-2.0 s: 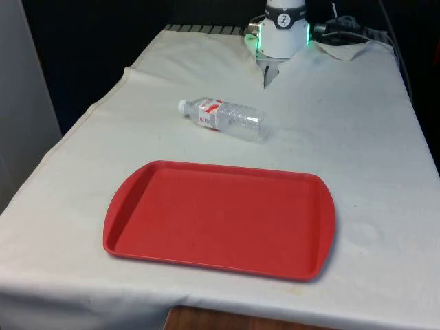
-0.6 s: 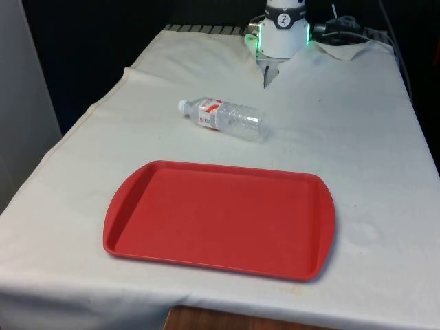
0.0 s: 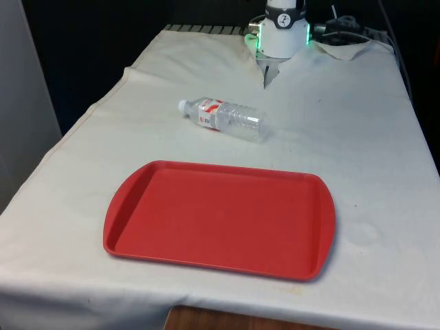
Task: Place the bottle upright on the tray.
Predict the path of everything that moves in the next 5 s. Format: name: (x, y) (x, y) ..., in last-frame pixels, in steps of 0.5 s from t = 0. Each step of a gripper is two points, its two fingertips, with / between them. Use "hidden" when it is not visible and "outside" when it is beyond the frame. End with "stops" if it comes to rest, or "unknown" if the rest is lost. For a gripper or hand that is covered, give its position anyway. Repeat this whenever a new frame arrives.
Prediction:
black robot gripper: (301, 9)/(305, 0) outside outside (301, 7)/(305, 0) (299, 11)/(303, 0) (297, 17)/(302, 0) (294, 24)/(299, 0) (292, 26)/(298, 1) (293, 23)/(298, 0) stops

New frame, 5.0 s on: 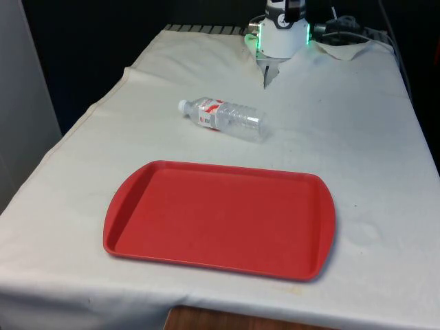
black robot gripper: (291, 21)/(296, 0) (289, 24)/(294, 1) (286, 26)/(291, 2) (283, 29)/(289, 3) (280, 32)/(289, 6) (277, 34)/(289, 9) (274, 37)/(291, 12) (271, 39)/(293, 15) (265, 40)/(288, 16) (252, 43)/(277, 19) (239, 48)/(266, 23)

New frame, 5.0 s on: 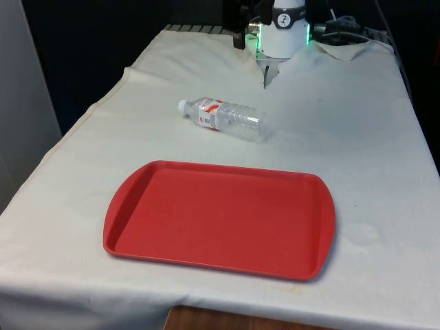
black robot gripper: (239, 48)/(266, 23) (228, 54)/(256, 30) (219, 61)/(248, 36) (212, 66)/(242, 42) (205, 71)/(235, 47) (198, 75)/(228, 50) (192, 81)/(220, 56) (192, 85)/(219, 60) (189, 92)/(215, 68) (187, 99)/(213, 76) (187, 102)/(213, 81)

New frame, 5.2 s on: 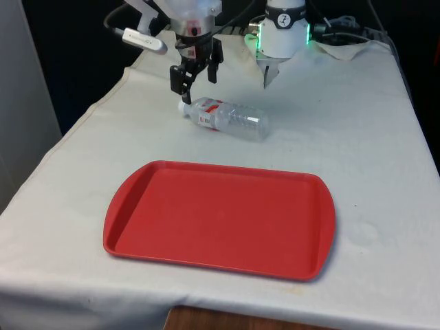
black robot gripper: (187, 103)/(213, 82) (192, 104)/(218, 82) (199, 103)/(224, 82) (203, 103)/(227, 82) (206, 104)/(230, 82) (207, 104)/(230, 82) (209, 105)/(232, 85) (209, 105)/(232, 86) (211, 107)/(234, 87) (213, 113)/(236, 93) (214, 120)/(236, 100)

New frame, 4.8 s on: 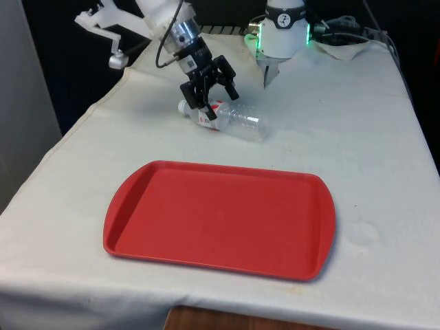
clear plastic bottle: (225, 119) (226, 119) (226, 119) (226, 119) (226, 116) (226, 110) (224, 105) (224, 103) (223, 102) (222, 101) (221, 86)
black robot gripper: (213, 119)/(236, 98) (214, 123)/(235, 103) (213, 127)/(233, 106) (213, 127)/(232, 107) (216, 124)/(230, 106) (219, 119)/(228, 103) (218, 115)/(226, 98) (217, 113)/(225, 96) (216, 111)/(224, 94) (215, 110)/(223, 92) (213, 96)/(222, 77)

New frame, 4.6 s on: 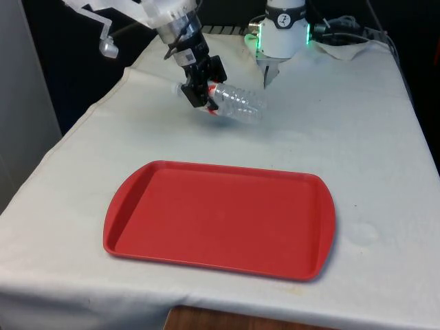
clear plastic bottle: (222, 100) (221, 84) (218, 71) (211, 62) (210, 60) (210, 61) (213, 62) (216, 62) (214, 63) (210, 65) (206, 68)
black robot gripper: (214, 109)/(223, 91) (213, 93)/(222, 75) (210, 80)/(219, 61) (203, 71)/(213, 51) (202, 69)/(212, 49) (203, 71)/(213, 51) (205, 71)/(215, 52) (208, 72)/(216, 53) (207, 73)/(213, 54) (204, 75)/(208, 56) (200, 79)/(203, 59)

